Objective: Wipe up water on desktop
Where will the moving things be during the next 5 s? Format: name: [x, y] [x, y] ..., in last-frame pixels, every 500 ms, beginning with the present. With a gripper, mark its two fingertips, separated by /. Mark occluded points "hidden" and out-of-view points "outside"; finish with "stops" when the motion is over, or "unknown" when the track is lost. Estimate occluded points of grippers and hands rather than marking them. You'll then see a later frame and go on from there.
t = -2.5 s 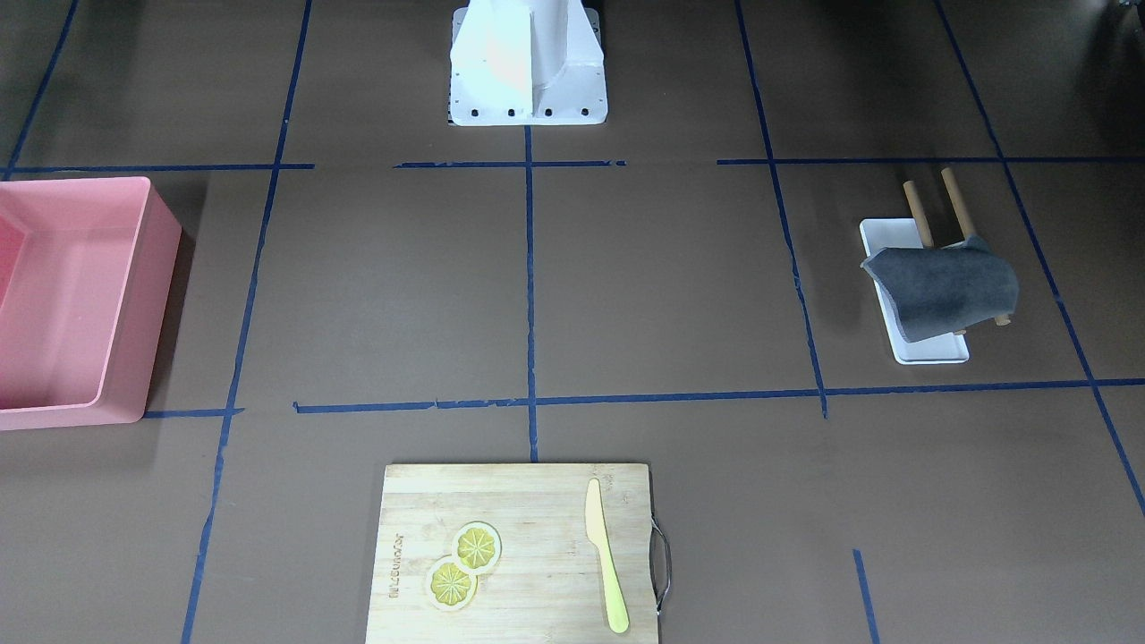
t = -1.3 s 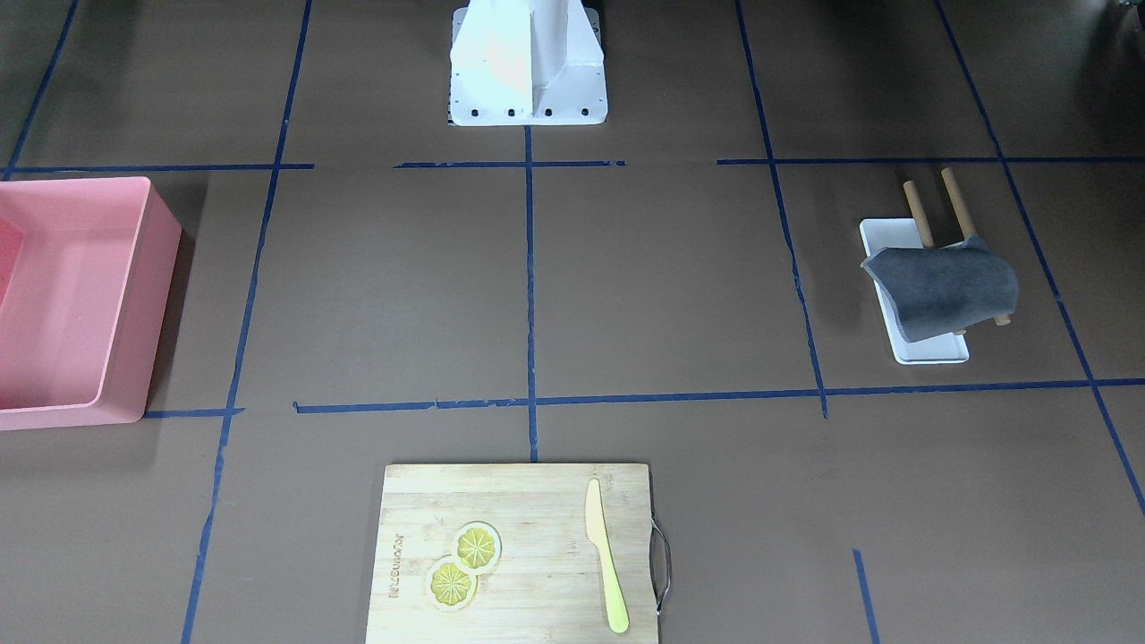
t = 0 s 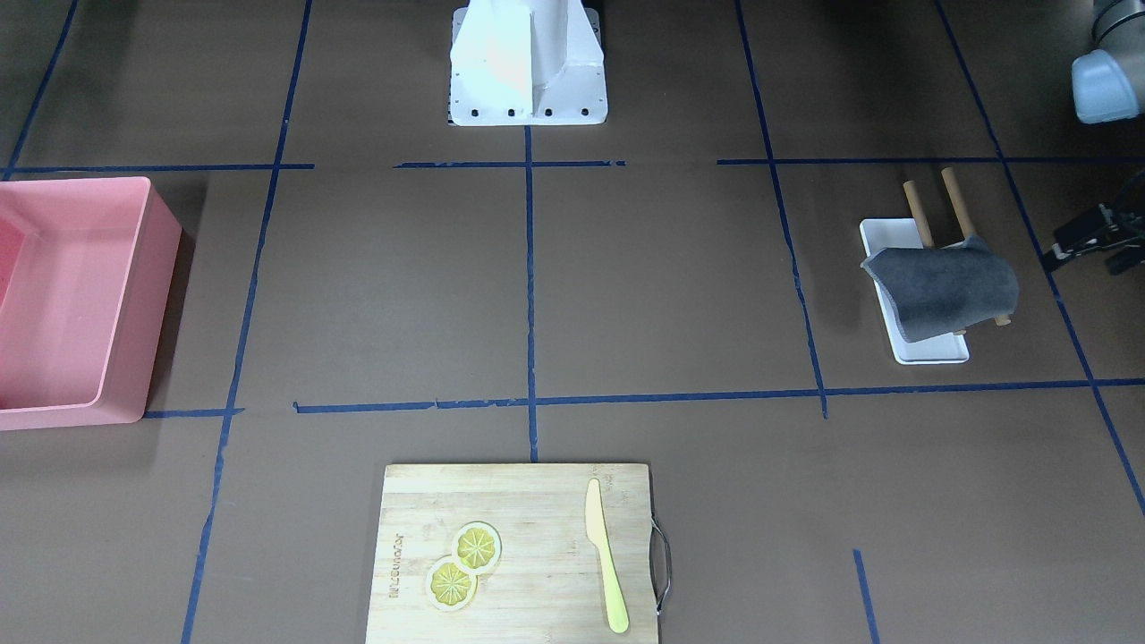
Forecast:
grey and pink cloth: [941, 288] [941, 288] [941, 287] [941, 286] [941, 285] [891, 282] [793, 277] [721, 274] [650, 276] [578, 279] [516, 277]
robot's left gripper: [1106, 269]/[1046, 266] [1046, 273]/[989, 272] [1014, 273]/[964, 274] [989, 274]/[970, 275] [980, 265]/[976, 265] [955, 257]/[950, 257] [840, 253]/[836, 254] [693, 251]/[688, 251] [616, 259]/[611, 260] [558, 264]/[553, 265] [531, 248]/[527, 250]
robot's right gripper: outside outside outside outside outside outside outside [109, 249]/[39, 272] [305, 225]/[235, 242] [446, 193]/[377, 214] [495, 179]/[425, 203]

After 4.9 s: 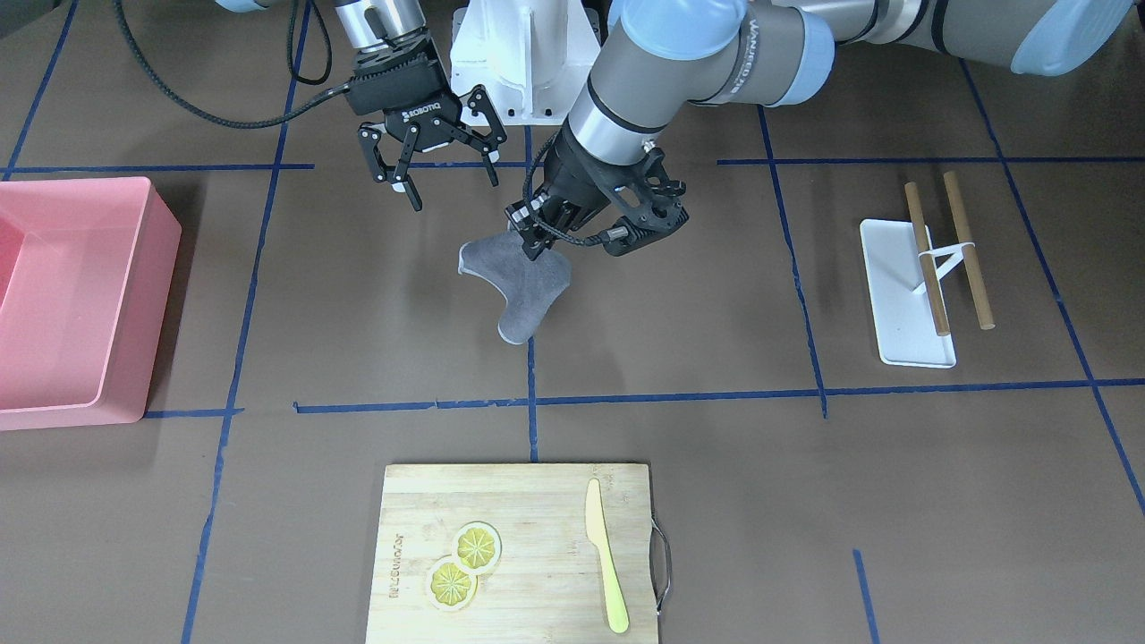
grey and pink cloth: [519, 281] [505, 260] [490, 240] [484, 227] [485, 222] [487, 217] [486, 215] [485, 213] [423, 227] [335, 247] [288, 263]
robot's left gripper: [535, 252]/[531, 254] [516, 230]/[511, 231] [502, 209]/[498, 210] [494, 194]/[490, 195] [490, 186]/[485, 188] [489, 185]/[484, 186] [492, 184]/[481, 186] [522, 179]/[473, 187] [632, 205]/[572, 213] [747, 244]/[687, 249] [833, 270]/[771, 277]
robot's right gripper: [492, 179]/[422, 203] [504, 173]/[435, 198] [505, 173]/[437, 198] [507, 171]/[442, 195] [505, 172]/[453, 192] [490, 184]/[468, 191] [483, 185]/[478, 186] [482, 183]/[478, 185] [435, 208]/[430, 209] [305, 240]/[300, 240] [272, 250]/[267, 250]

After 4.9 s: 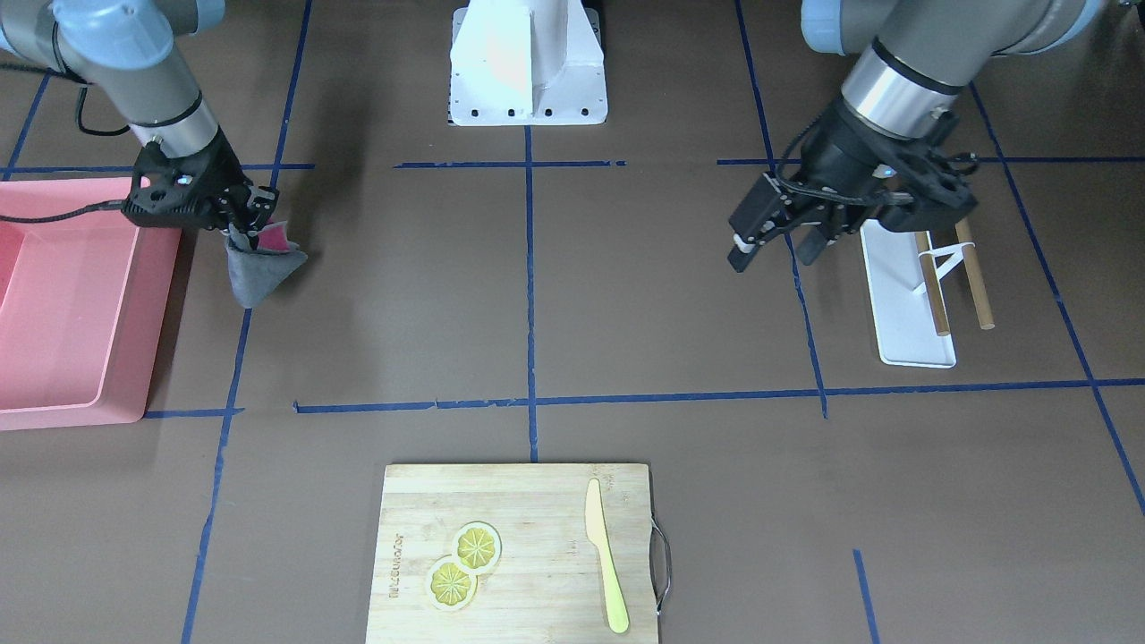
grey and pink cloth: [263, 263] [398, 262] [462, 269] [407, 279] [350, 282] [434, 280] [421, 276] [360, 272] [356, 272] [429, 278] [470, 280]
robot's left gripper: [819, 267]/[757, 273] [890, 283]/[827, 290] [923, 285]/[856, 289] [938, 286]/[870, 289] [947, 287]/[879, 290] [951, 288]/[883, 291] [953, 289]/[884, 292] [961, 288]/[892, 292] [968, 283]/[899, 287] stops
robot's right gripper: [259, 248]/[255, 248] [396, 242]/[392, 242] [495, 242]/[491, 242] [390, 265]/[386, 264] [303, 270]/[299, 270] [410, 258]/[407, 257] [497, 250]/[493, 250] [393, 251]/[389, 250] [308, 253]/[304, 253] [410, 254]/[406, 254] [483, 255]/[479, 254]

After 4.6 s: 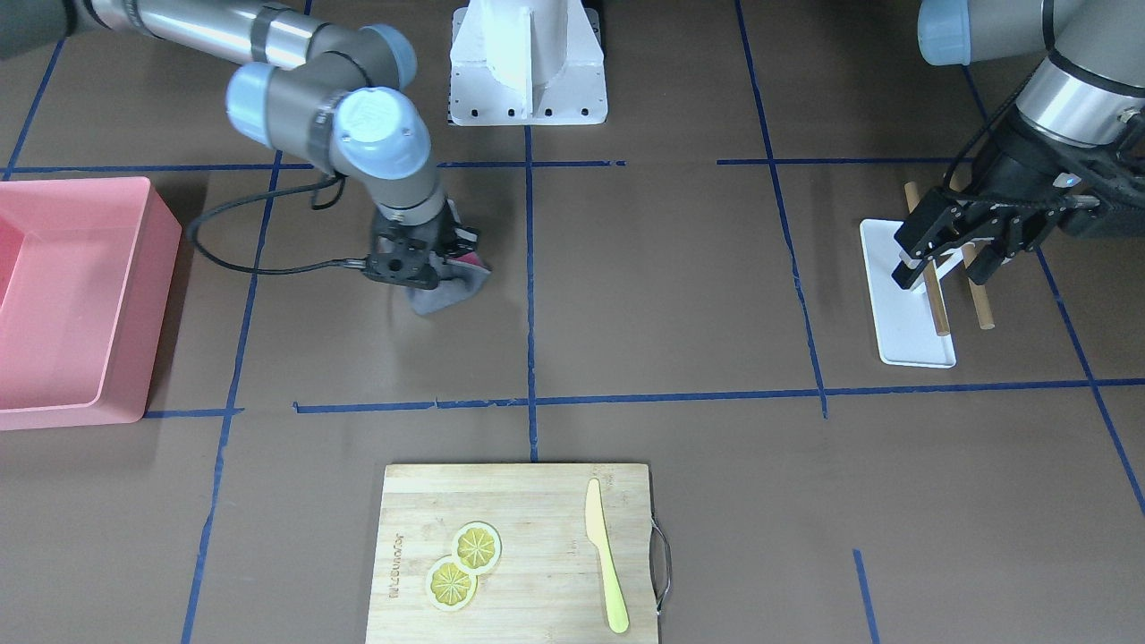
grey and pink cloth: [447, 279] [478, 281] [320, 262] [159, 250] [91, 273] [41, 293] [50, 298] stops
robot's left gripper: [968, 281]/[900, 284] [969, 281]/[901, 284] [969, 281]/[901, 285] [969, 282]/[901, 286] [971, 281]/[903, 285] [975, 280]/[907, 284] [1023, 274]/[949, 270] outside/[1092, 237] outside outside outside
robot's right gripper: [439, 254]/[435, 253] [467, 255]/[463, 255] [324, 248]/[319, 248] [120, 220]/[115, 220] outside outside outside outside outside stops

